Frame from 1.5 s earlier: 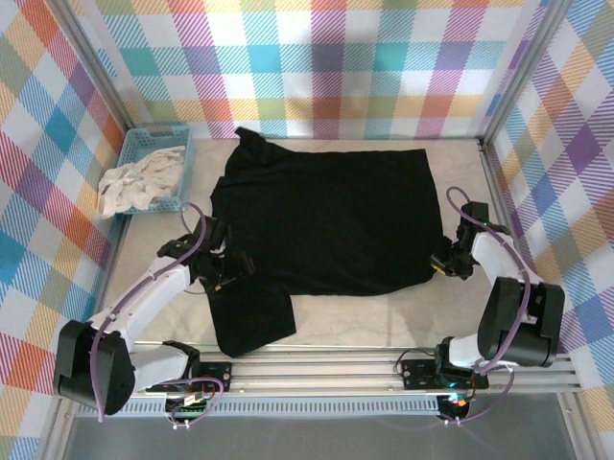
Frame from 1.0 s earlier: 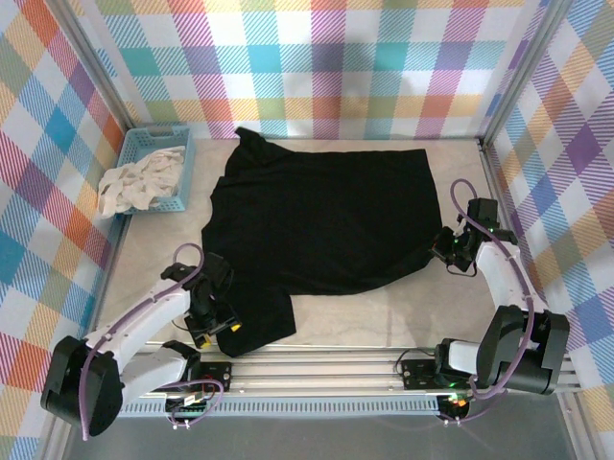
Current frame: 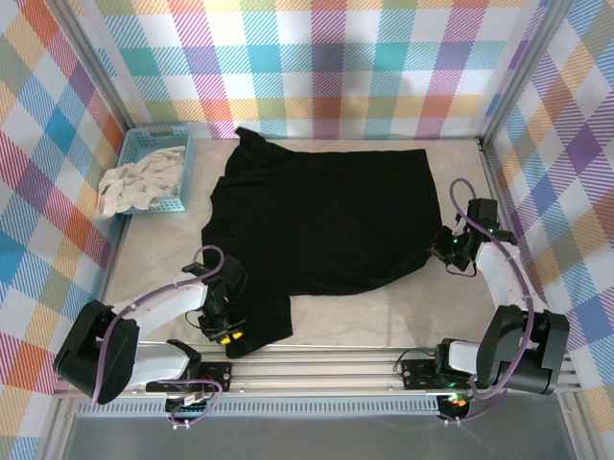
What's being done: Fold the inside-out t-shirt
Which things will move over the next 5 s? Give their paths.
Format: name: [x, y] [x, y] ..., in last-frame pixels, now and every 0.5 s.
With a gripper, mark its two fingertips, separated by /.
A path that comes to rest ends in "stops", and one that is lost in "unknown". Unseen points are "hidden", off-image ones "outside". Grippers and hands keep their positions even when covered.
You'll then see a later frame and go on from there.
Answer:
black t-shirt: [313, 229] [315, 218] [317, 208] [320, 200] [320, 196] [320, 195] [320, 195] [320, 194] [320, 194] [320, 195] [324, 214]
robot's left gripper: [230, 339]/[235, 337] [233, 318]/[233, 318] [219, 245]/[219, 245] [220, 214]/[220, 214] [224, 190]/[224, 190] [218, 197]/[231, 186] [230, 229]/[243, 218] [231, 234]/[245, 223] [231, 233]/[245, 222] [232, 232]/[245, 222] [228, 255]/[242, 244]
robot's right gripper: [432, 250]/[433, 250] [437, 251]/[437, 252] [441, 238]/[442, 239] [441, 224]/[442, 225] [437, 211]/[438, 212] [424, 202]/[436, 211] [406, 209]/[419, 217] [405, 202]/[416, 210] [407, 177]/[416, 185] [411, 221]/[424, 228] [417, 249]/[430, 256]

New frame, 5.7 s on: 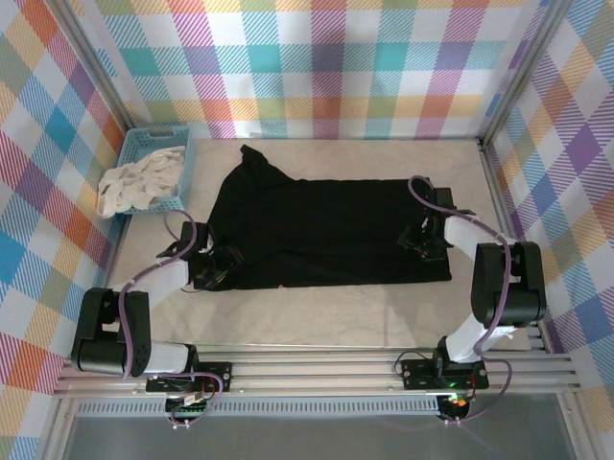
robot's right gripper: [405, 244]/[419, 251] [402, 222]/[411, 227] [431, 241]/[443, 249] [428, 242]/[438, 249] [430, 240]/[437, 246] [432, 237]/[438, 241] [431, 223]/[432, 224] [432, 216]/[438, 225] [428, 253]/[439, 261] [437, 266]/[445, 273] [309, 243]/[323, 237]

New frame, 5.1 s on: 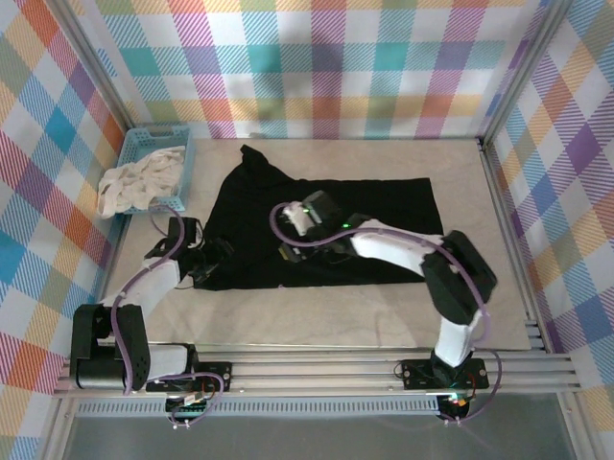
robot's left gripper: [212, 267]/[227, 253] [210, 274]/[223, 260] [210, 276]/[222, 261] [209, 276]/[222, 261] [206, 270]/[219, 255] [206, 268]/[217, 255] [208, 277]/[217, 266] stops
robot's right gripper: [287, 248]/[299, 238] [247, 268]/[252, 249] [251, 256]/[252, 253] [271, 216]/[274, 214] [284, 212]/[295, 208] [232, 242]/[242, 236] [234, 244]/[241, 230] [235, 244]/[238, 236] [241, 232]/[241, 231] [252, 214]/[254, 212] [265, 190]/[278, 185]

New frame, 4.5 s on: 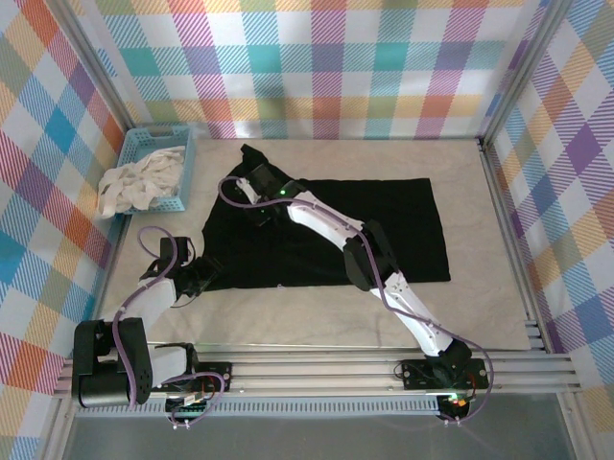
black t-shirt: [319, 228] [319, 228] [319, 228] [319, 237] [319, 249] stops
robot's left gripper: [206, 280]/[216, 269] [205, 280]/[216, 269] [203, 256]/[216, 243] [221, 262]/[235, 249] [209, 259]/[225, 245] [219, 216]/[234, 202] [229, 200]/[242, 187] [234, 174]/[248, 163] [243, 165]/[256, 156] [250, 161]/[257, 156] [250, 158]/[251, 157]
robot's right gripper: [252, 213]/[254, 212] [265, 190]/[278, 186] [336, 219]/[351, 216] [395, 248]/[409, 255] [412, 231]/[429, 242] [425, 191]/[442, 200] [427, 196]/[433, 199] [426, 199]/[426, 199] [422, 197]/[422, 197] stops

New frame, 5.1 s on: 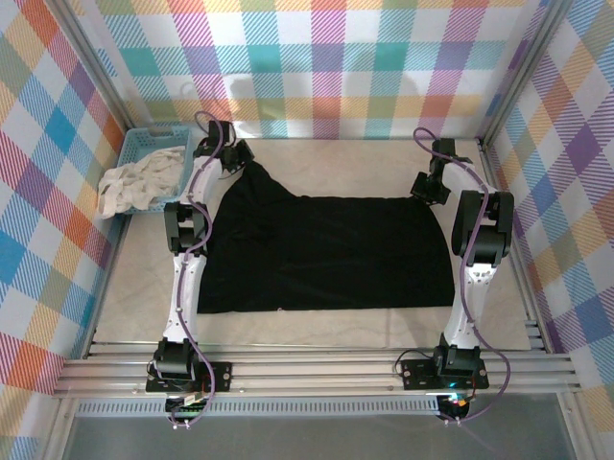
black t-shirt: [319, 249] [320, 252] [321, 256] [322, 260] [322, 266] stops
robot's left gripper: [249, 157]/[249, 157] [238, 149]/[239, 149] [218, 168]/[218, 168] [205, 219]/[206, 219] [216, 254]/[216, 254] [221, 256]/[221, 256] [223, 256]/[223, 255] [223, 256]/[223, 255] [222, 256]/[222, 256] [220, 259]/[221, 258] [215, 281]/[225, 273]
robot's right gripper: [421, 197]/[422, 197] [426, 190]/[427, 191] [435, 198]/[436, 198] [445, 219]/[446, 219] [442, 239]/[444, 239] [340, 235]/[359, 227] [241, 278]/[257, 250] [242, 256]/[262, 233] [253, 248]/[270, 229] [264, 253]/[269, 246] [272, 279]/[275, 272]

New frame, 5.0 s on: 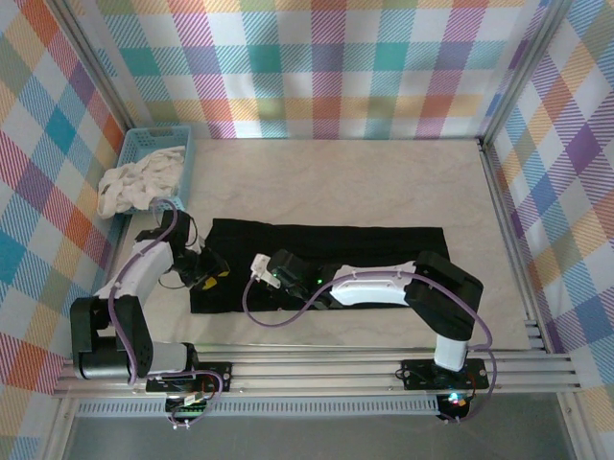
black t-shirt: [322, 266] [322, 266] [322, 266] [322, 266] [326, 267] [329, 267] [313, 263] [259, 253] [253, 251] [268, 251] [267, 250]
robot's left gripper: [215, 281]/[225, 274] [216, 259]/[230, 249] [194, 256]/[222, 239] [202, 259]/[232, 247] [232, 261]/[253, 253] [250, 257]/[250, 257] [226, 242]/[226, 242] [160, 202]/[161, 202] [194, 205]/[194, 205] [312, 236]/[329, 243] [238, 248]/[260, 243]
robot's right gripper: [272, 280]/[276, 272] [266, 276]/[273, 265] [266, 285]/[275, 276] [267, 278]/[277, 269] [269, 276]/[280, 266] [272, 275]/[283, 266] [295, 249]/[308, 241] [325, 236]/[340, 231] [338, 238]/[355, 233] [371, 229]/[391, 228] [319, 245]/[335, 242]

